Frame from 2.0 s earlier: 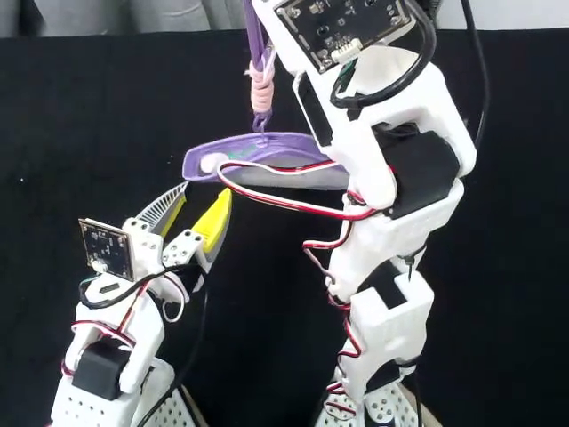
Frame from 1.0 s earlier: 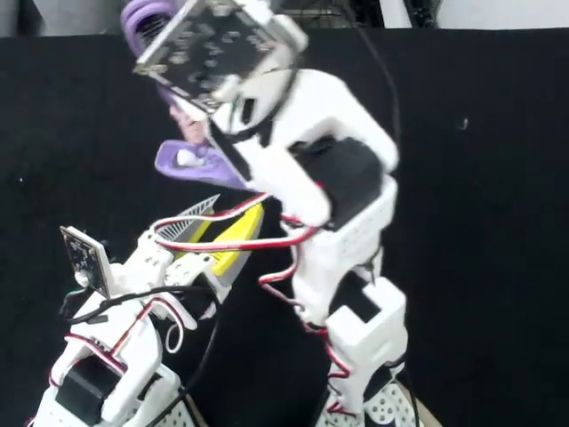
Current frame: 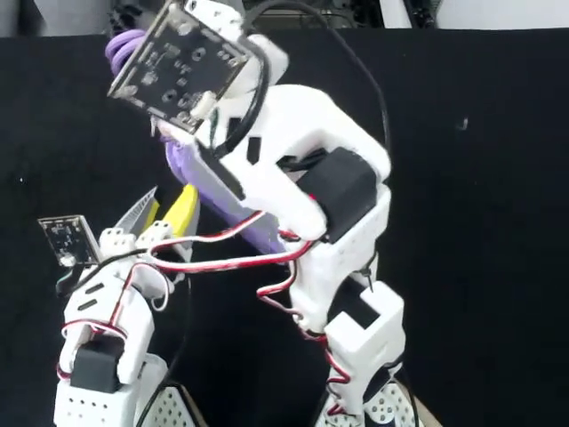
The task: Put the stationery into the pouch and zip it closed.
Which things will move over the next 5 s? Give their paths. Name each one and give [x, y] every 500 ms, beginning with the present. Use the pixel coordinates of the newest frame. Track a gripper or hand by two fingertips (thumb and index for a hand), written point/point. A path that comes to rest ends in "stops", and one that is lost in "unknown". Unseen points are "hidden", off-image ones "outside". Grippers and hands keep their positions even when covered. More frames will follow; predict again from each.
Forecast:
clear pouch with purple trim: [236, 194] [227, 173] [233, 190] [222, 175] [216, 168] [214, 166] [212, 165] [222, 169] [227, 171] [229, 171] [232, 168]
left gripper: [157, 186]/[191, 184] [155, 202]/[193, 196] [197, 197]/[236, 200] [158, 199]/[196, 193] [148, 192]/[183, 183] [156, 180]/[189, 170] [165, 167]/[196, 157] [155, 165]/[185, 150] [155, 162]/[183, 145] [161, 160]/[187, 141] [170, 155]/[185, 145]
right gripper: [130, 57]/[139, 48] [144, 46]/[153, 38] [148, 41]/[156, 33] [151, 21]/[160, 13] [146, 19]/[155, 13] [134, 31]/[143, 24] [123, 43]/[132, 36] [142, 39]/[151, 33] [151, 36]/[160, 30] [154, 33]/[163, 27] [166, 23]/[175, 16]

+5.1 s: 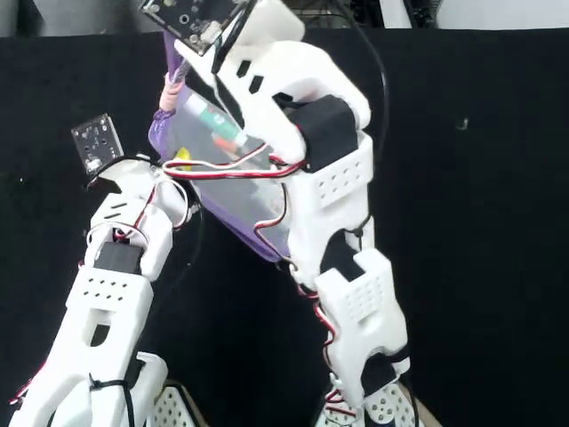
clear pouch with purple trim: [233, 167] [229, 165] [201, 165] [204, 168] [208, 170] [212, 171] [217, 170] [219, 169] [260, 167] [285, 172] [282, 182]
left gripper: [172, 153]/[184, 148] [172, 141]/[182, 137] [174, 174]/[186, 181] [182, 188]/[193, 197] [184, 192]/[195, 200] [186, 193]/[197, 200] [189, 192]/[200, 200] [190, 192]/[202, 199] [176, 195]/[207, 206] [154, 203]/[197, 209] [133, 211]/[175, 209]
right gripper: [172, 18]/[180, 12] [196, 5]/[204, 1] outside outside outside [316, 9]/[325, 6] [319, 21]/[327, 19] [322, 26]/[331, 24] [352, 31]/[361, 30] [336, 49]/[353, 41] [283, 71]/[313, 54]
human hand: outside outside outside outside outside [485, 405]/[523, 384] outside [518, 385]/[557, 373] [463, 417]/[501, 393] outside outside

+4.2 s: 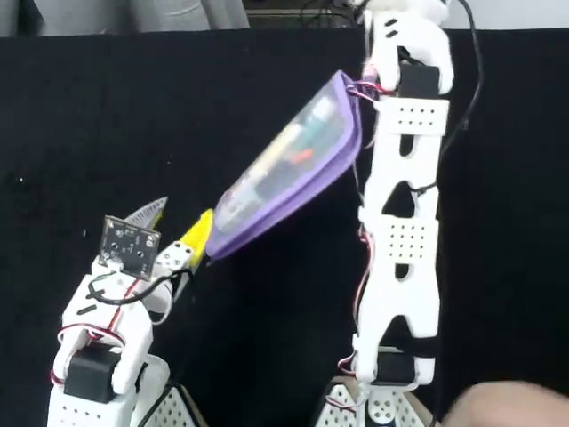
clear pouch with purple trim: [286, 166] [284, 176] [282, 185] [279, 195] stops
left gripper: [167, 197]/[211, 210] [146, 206]/[188, 209] [124, 215]/[166, 208] [103, 223]/[143, 207] [102, 222]/[123, 213] [97, 230]/[104, 229] [98, 248]/[105, 245] [102, 259]/[110, 257] [110, 267]/[117, 266] [117, 273]/[124, 273] [120, 276]/[127, 276]
right gripper: [368, 36]/[377, 34] [315, 58]/[337, 46] [262, 80]/[298, 59] [209, 102]/[258, 71] [252, 69]/[286, 49] [442, 7]/[476, 2] [531, 143]/[542, 153] [532, 202]/[540, 211] [472, 214]/[489, 214] [412, 246]/[424, 244] [373, 260]/[383, 258]

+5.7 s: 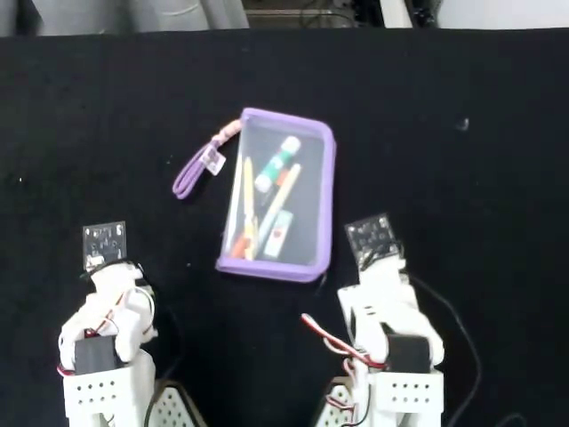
right gripper: [365, 270]/[373, 269] [354, 273]/[363, 271] [366, 270]/[375, 269] [380, 270]/[389, 270] stops

